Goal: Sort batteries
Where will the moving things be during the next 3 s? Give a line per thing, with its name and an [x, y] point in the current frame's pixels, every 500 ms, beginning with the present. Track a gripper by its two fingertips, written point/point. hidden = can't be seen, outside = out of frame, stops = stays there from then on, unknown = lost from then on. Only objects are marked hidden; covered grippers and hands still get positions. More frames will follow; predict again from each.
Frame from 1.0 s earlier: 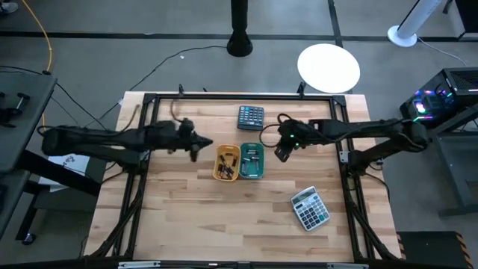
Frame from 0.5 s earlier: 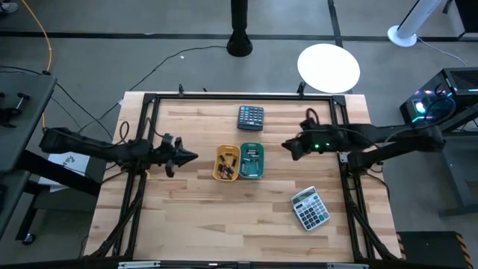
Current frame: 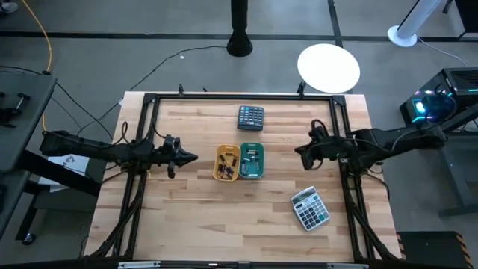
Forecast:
robot's left gripper: [198, 158]/[198, 158] [198, 158]/[198, 158] [198, 158]/[198, 158] [187, 150]/[187, 150] stops
robot's right gripper: [295, 151]/[296, 150] [290, 141]/[290, 141] [295, 156]/[295, 156] [298, 148]/[298, 148] [301, 145]/[301, 145] stops

